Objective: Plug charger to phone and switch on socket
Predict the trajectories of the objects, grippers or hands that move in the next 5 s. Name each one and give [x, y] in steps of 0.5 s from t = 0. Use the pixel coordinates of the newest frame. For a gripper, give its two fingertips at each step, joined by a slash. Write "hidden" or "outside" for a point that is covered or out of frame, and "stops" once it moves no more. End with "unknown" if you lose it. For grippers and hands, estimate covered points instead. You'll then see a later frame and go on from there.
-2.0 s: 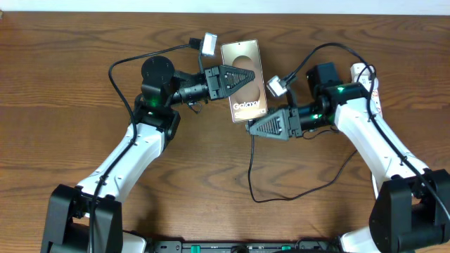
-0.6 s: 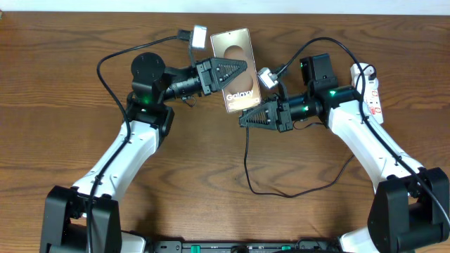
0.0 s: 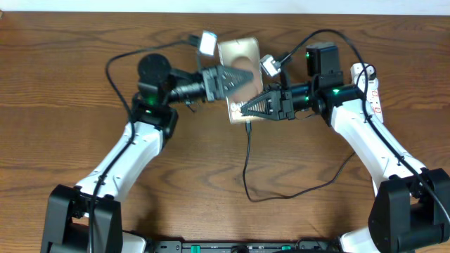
Galaxy smartphone: [243, 80] [245, 83] [246, 86] [245, 86] [245, 86] [244, 85] [242, 82] [241, 80] [238, 83] [238, 87] [242, 98]
robot's left gripper: [252, 76]/[252, 77] [256, 84]/[256, 84] [255, 80]/[255, 80] [254, 81]/[255, 81] [254, 80]/[254, 80] [253, 79]/[254, 79] [251, 76]/[252, 76] [251, 76]/[251, 76] [248, 80]/[248, 80] [248, 90]/[249, 90] [250, 96]/[250, 96]
robot's right gripper: [243, 109]/[241, 107] [247, 109]/[243, 104] [259, 116]/[257, 111] [256, 130]/[254, 125] [254, 139]/[252, 132] [248, 135]/[247, 132] [246, 130]/[246, 130] [246, 127]/[246, 127] [249, 126]/[249, 126] [250, 125]/[249, 122] [253, 124]/[249, 119]

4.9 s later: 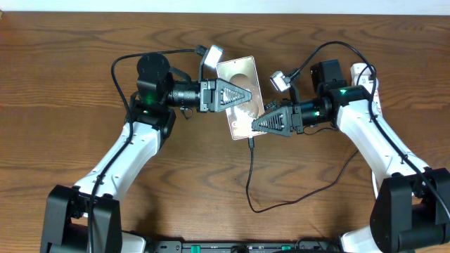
Galaxy smartphone: [242, 98] [242, 98] [242, 98] [242, 98] [241, 100] [241, 99] [240, 97] [238, 92] [238, 93] [238, 92] [245, 107]
robot's left gripper: [250, 96]/[250, 96] [250, 96]/[250, 96] [250, 96]/[250, 96] [250, 97]/[250, 97] [250, 98]/[250, 98] [250, 97]/[250, 97] [250, 95]/[250, 95] [247, 90]/[247, 90] [247, 92]/[247, 93] [247, 93]/[247, 93] [255, 108]/[255, 108]
robot's right gripper: [253, 125]/[249, 120] [252, 122]/[249, 114] [273, 131]/[279, 124] [267, 153]/[268, 139] [246, 151]/[245, 138] [247, 149]/[246, 139] [242, 148]/[242, 147] [240, 142]/[240, 142] [242, 144]/[242, 144] [246, 141]/[246, 141] [248, 137]/[245, 128]

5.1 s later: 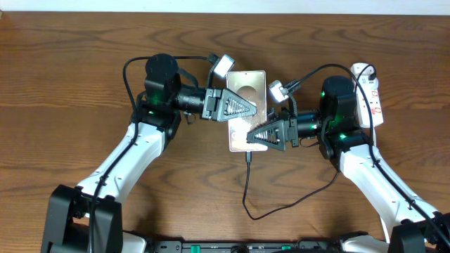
Galaxy smartphone: [247, 111] [249, 110] [252, 108] [255, 111] [253, 119] [249, 122] stops
black charger cable: [309, 195] [311, 202] [313, 209] [318, 215] [324, 220] stops
robot's left gripper: [255, 111]/[255, 111] [253, 107]/[253, 108] [240, 90]/[242, 95] [222, 77]/[226, 83] stops
robot's right gripper: [248, 137]/[245, 127] [247, 130]/[247, 130] [246, 124]/[246, 124] [255, 130]/[256, 130] [251, 133]/[252, 134] [244, 135]/[251, 137] [243, 131]/[255, 135] [250, 107]/[270, 110] [287, 57]/[321, 57] [384, 52]/[419, 65] [415, 90]/[445, 111]

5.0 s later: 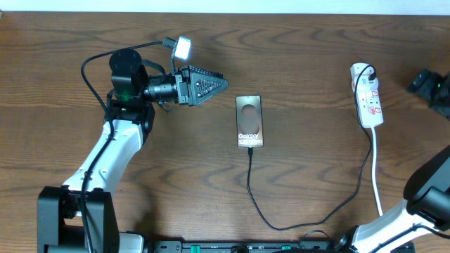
robot's right gripper: [415, 90]/[445, 111] [392, 101]/[416, 122] [386, 99]/[410, 118] [388, 88]/[414, 106] [382, 95]/[407, 113] [380, 91]/[405, 108] [379, 92]/[404, 109] [380, 93]/[405, 110] [378, 92]/[402, 109] stops

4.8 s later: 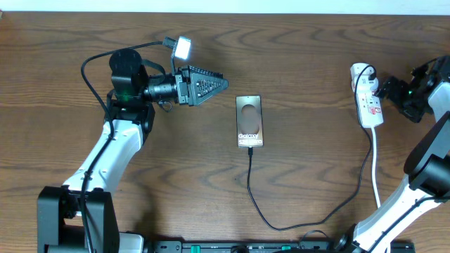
robot's right gripper: [376, 93]/[400, 110] [377, 92]/[401, 109] [374, 92]/[399, 110] [371, 97]/[395, 114] [386, 87]/[413, 106] [386, 87]/[412, 106] [386, 87]/[412, 106] [386, 87]/[412, 106] [386, 87]/[412, 106] [386, 87]/[412, 106] [405, 74]/[435, 94]

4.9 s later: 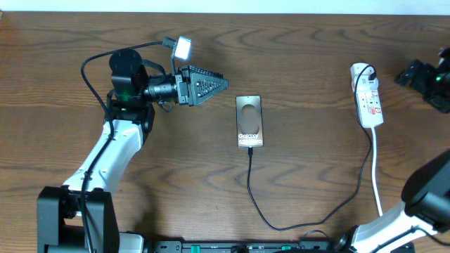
robot's right gripper: [400, 77]/[429, 97] [423, 60]/outside [391, 46]/[432, 59] [371, 46]/[413, 55] [352, 95]/[393, 99] [335, 136]/[371, 140] [320, 152]/[353, 154] [313, 159]/[343, 159] [312, 163]/[343, 161] [305, 169]/[335, 164] [300, 172]/[331, 163]

